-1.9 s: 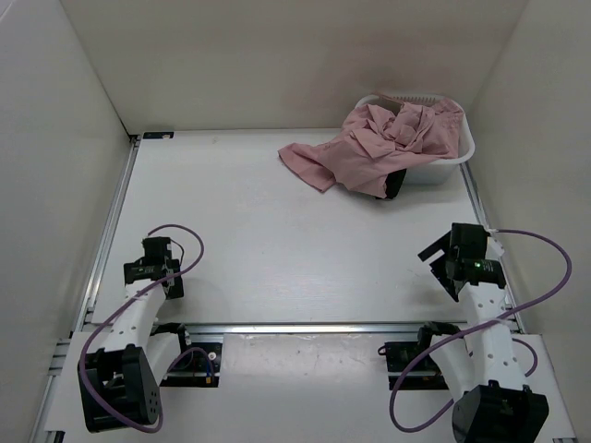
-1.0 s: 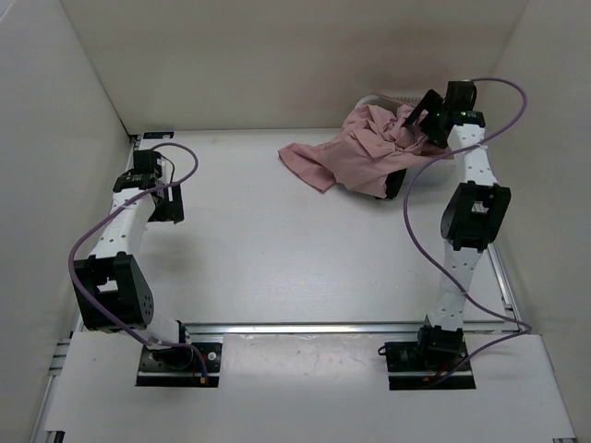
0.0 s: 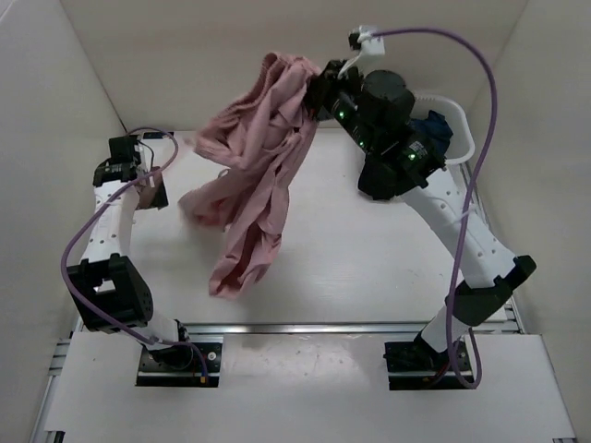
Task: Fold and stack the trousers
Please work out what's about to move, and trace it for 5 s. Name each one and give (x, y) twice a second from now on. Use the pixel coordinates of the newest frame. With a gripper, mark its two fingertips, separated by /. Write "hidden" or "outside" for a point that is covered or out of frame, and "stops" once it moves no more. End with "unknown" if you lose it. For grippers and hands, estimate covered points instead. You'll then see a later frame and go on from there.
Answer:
pink trousers: (255, 172) (251, 255) (252, 255) (262, 250) (260, 243) (259, 240) (259, 236) (257, 173) (284, 234) (284, 236) (291, 240)
robot's left gripper: (126, 212)/(159, 207) (132, 236)/(164, 232) (150, 297)/(181, 300) (167, 237)/(167, 237) (169, 212)/(197, 214) (230, 263)/(254, 277) (223, 265)/(223, 265) (116, 209)/(116, 209) (132, 300)/(133, 300) (113, 311)/(131, 296) (102, 302)/(123, 283)
robot's right gripper: (299, 85)/(299, 85) (350, 208)/(380, 213) (323, 215)/(341, 217) (346, 246)/(346, 246) (346, 266)/(367, 267) (356, 234)/(368, 242) (357, 233)/(357, 233) (404, 187)/(404, 187) (411, 286)/(411, 286) (421, 287)/(421, 287) (439, 289)/(439, 289)

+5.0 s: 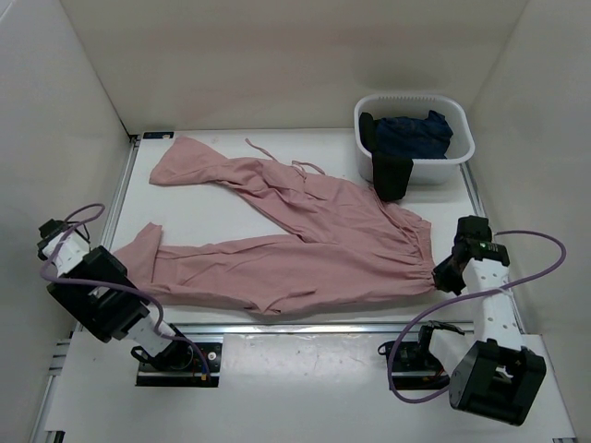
pink trousers: (292, 240) (292, 240) (281, 213) (274, 209) (281, 243) (282, 259) stops
robot's left gripper: (102, 302)/(124, 283) (122, 274)/(136, 263) (124, 244)/(124, 244) (122, 250)/(123, 250) (124, 310)/(130, 306) (101, 220)/(131, 207) (169, 184)/(195, 183) (178, 186)/(179, 186) (142, 207)/(169, 203) (154, 177)/(179, 173) (171, 173)/(172, 173)
robot's right gripper: (440, 287)/(440, 287) (441, 284)/(441, 284) (449, 230)/(449, 230) (459, 232)/(459, 232) (455, 297)/(459, 302) (453, 246)/(474, 271) (426, 223)/(447, 242) (433, 238)/(434, 239) (447, 222)/(462, 242) (432, 223)/(448, 242) (435, 231)/(439, 236)

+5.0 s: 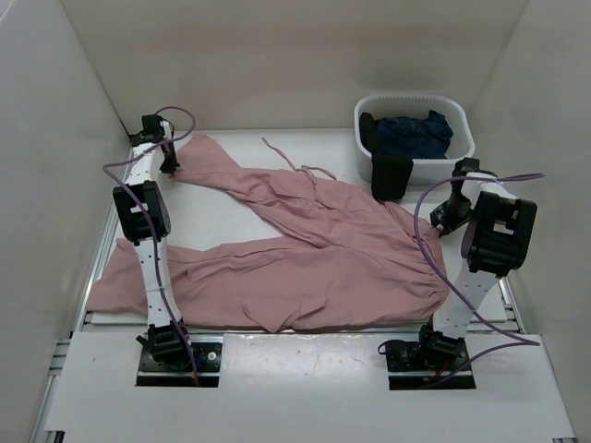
pink trousers: (280, 260) (277, 259) (257, 264) (255, 273) (252, 274) (261, 281) (264, 282) (264, 283) (269, 274) (270, 268) (268, 263)
robot's left gripper: (171, 173)/(172, 173) (143, 177)/(144, 177) (81, 212)/(81, 211) (80, 242)/(81, 242) (72, 275)/(73, 274) (82, 325)/(98, 316) (64, 273)/(89, 262) (127, 292)/(145, 292) (148, 245)/(165, 247) (135, 247)/(159, 250) (123, 297)/(148, 299)
robot's right gripper: (435, 230)/(440, 237) (448, 212)/(448, 212) (458, 246)/(458, 246) (455, 242)/(455, 242) (457, 263)/(457, 263) (457, 279)/(471, 305) (435, 236)/(451, 248) (416, 288)/(416, 288) (423, 213)/(442, 230) (421, 254)/(439, 280) (427, 241)/(427, 241)

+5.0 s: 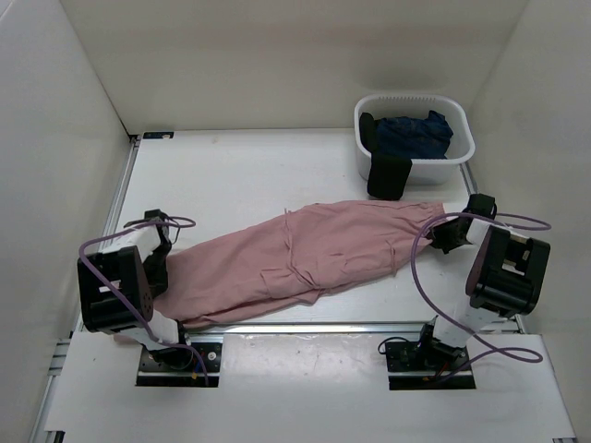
pink trousers: (268, 263) (286, 258) (274, 261) (273, 261) (275, 260) (275, 260) (278, 260) (345, 248) (301, 253) (292, 259) (301, 255)
robot's left gripper: (123, 297)/(148, 299) (148, 252)/(169, 257) (151, 245)/(172, 251) (151, 244)/(172, 251) (149, 245)/(171, 251) (149, 246)/(172, 251) (149, 246)/(172, 251) (149, 217)/(179, 220) (148, 221)/(178, 224) (180, 234)/(208, 235) (236, 256)/(262, 260)
robot's right gripper: (427, 241)/(427, 241) (424, 191)/(424, 191) (314, 239)/(314, 239) (277, 261)/(302, 243) (321, 248)/(321, 248) (334, 233)/(365, 234) (356, 251)/(372, 256) (430, 223)/(430, 223) (293, 206)/(293, 206) (290, 230)/(290, 230) (341, 194)/(341, 194)

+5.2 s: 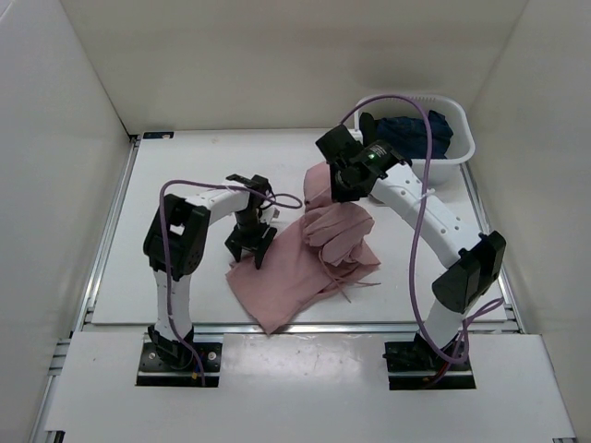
pink trousers: (305, 253) (308, 239) (297, 227) (272, 221) (256, 209) (255, 208) (256, 208) (256, 208) (255, 212) (257, 212) (272, 212)
robot's left gripper: (240, 261)/(259, 267) (262, 224)/(263, 224) (261, 207)/(261, 207) (224, 194)/(249, 200) (187, 161)/(215, 165) (181, 161)/(210, 165) (187, 188)/(213, 193) (209, 202)/(238, 209) (202, 241)/(229, 249) (200, 237)/(228, 246) (199, 208)/(229, 215)
robot's right gripper: (343, 199)/(343, 199) (356, 193)/(356, 193) (302, 203)/(302, 203) (242, 221)/(264, 204) (281, 204)/(282, 203) (282, 221)/(282, 221) (286, 231)/(289, 231) (305, 216)/(324, 219) (303, 228)/(312, 232) (302, 239)/(302, 239) (324, 235)/(324, 235)

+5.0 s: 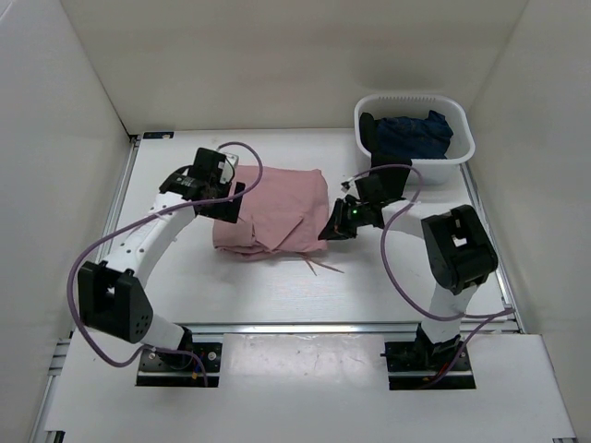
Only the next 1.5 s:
pink trousers: (272, 211) (281, 214) stops
robot's left gripper: (202, 210)/(232, 218) (175, 213)/(206, 215) (116, 230)/(150, 224) (104, 236)/(138, 228)
robot's right gripper: (320, 237)/(320, 237) (327, 235)/(347, 244) (385, 198)/(414, 210) (406, 203)/(437, 216)

